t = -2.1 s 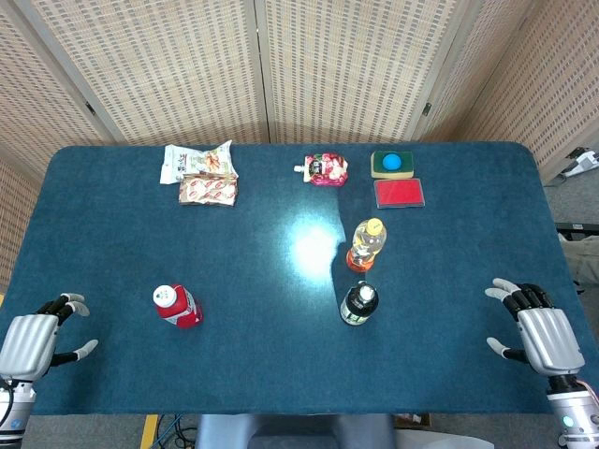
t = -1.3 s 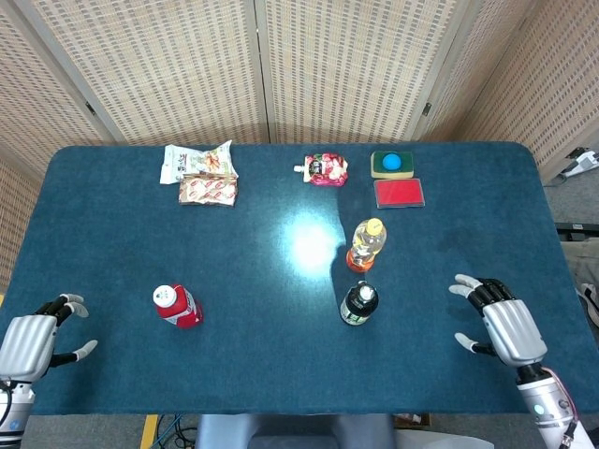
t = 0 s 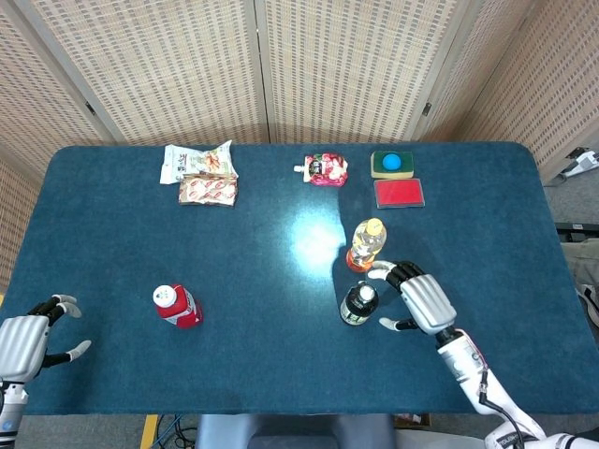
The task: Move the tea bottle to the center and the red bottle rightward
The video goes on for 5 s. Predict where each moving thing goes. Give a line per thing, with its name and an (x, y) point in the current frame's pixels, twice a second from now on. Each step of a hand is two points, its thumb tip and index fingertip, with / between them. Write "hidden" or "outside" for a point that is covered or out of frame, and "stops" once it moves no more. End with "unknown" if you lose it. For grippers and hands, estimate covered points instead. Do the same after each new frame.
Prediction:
dark tea bottle: (358, 304) (358, 304) (358, 304) (351, 299) (330, 291) (310, 283) (299, 276) (295, 272) (294, 271) stops
left robot hand: (90, 342)/(80, 315) (90, 343)/(81, 316) (90, 343)/(81, 316) (89, 343)/(79, 316) (87, 342)/(76, 315) (80, 339)/(70, 312) (77, 337)/(65, 310) (76, 337)/(64, 310) (76, 337)/(65, 311) (78, 339)/(66, 311) (81, 340)/(71, 313)
right robot hand: (380, 320)/(369, 274) (368, 323)/(357, 277) (360, 323)/(348, 279) (352, 316)/(343, 278) (331, 309)/(322, 271) (310, 302)/(301, 265) (299, 293)/(290, 257) (295, 290)/(286, 254) (294, 290)/(285, 254) (298, 289)/(286, 229) (309, 296)/(298, 234)

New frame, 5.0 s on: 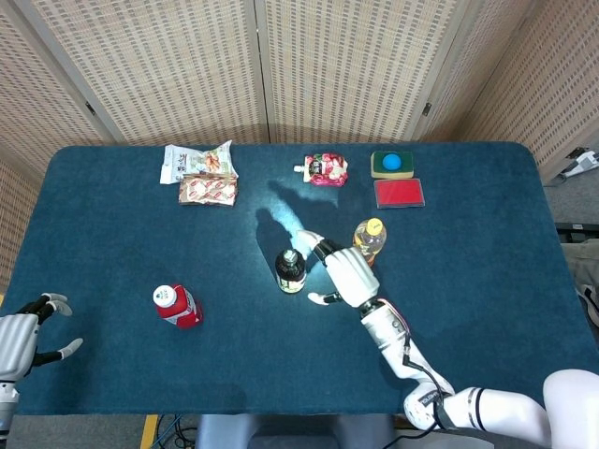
red bottle with white cap: (178, 306) (178, 306) (178, 306) (178, 306) (178, 306) (178, 306) (179, 307) (187, 306) (194, 300) (201, 296) (211, 297)
left robot hand: (81, 340)/(71, 313) (87, 342)/(78, 315) (98, 340)/(90, 311) (128, 335)/(120, 294) (158, 332)/(145, 274) (178, 330)/(168, 274) (186, 322)/(179, 279) (193, 318)/(185, 284) (200, 312)/(192, 279) (208, 308)/(201, 274) (218, 310)/(212, 275)
right robot hand: (309, 296)/(298, 234) (332, 314)/(317, 253) (393, 337)/(376, 278) (435, 361)/(431, 313) (448, 372)/(446, 326) (453, 371)/(452, 325) stops

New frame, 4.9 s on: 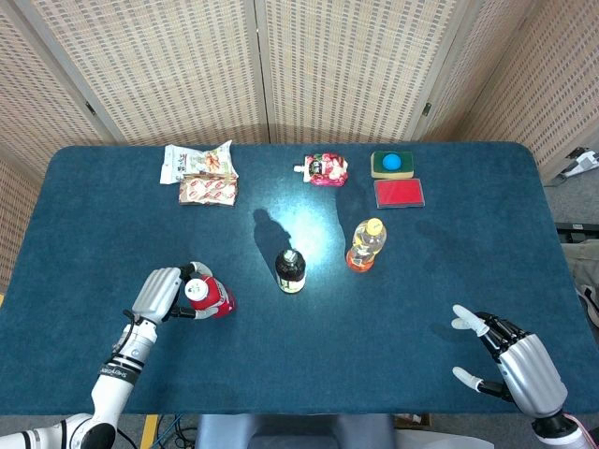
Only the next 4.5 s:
left robot hand: (217, 310)/(211, 274) (223, 313)/(217, 279) (220, 314)/(215, 279) (219, 317)/(214, 280) (219, 316)/(214, 281) (214, 314)/(209, 261) (202, 317)/(192, 253) (168, 321)/(159, 257) (130, 339)/(119, 278) (111, 359)/(103, 298)
right robot hand: (454, 369)/(452, 324) (454, 369)/(453, 324) (453, 369)/(452, 324) (453, 369)/(452, 324) (452, 369)/(451, 324) (453, 369)/(452, 323) (456, 365)/(455, 320) (466, 357)/(468, 312) (484, 346)/(488, 302) (490, 341)/(496, 299)

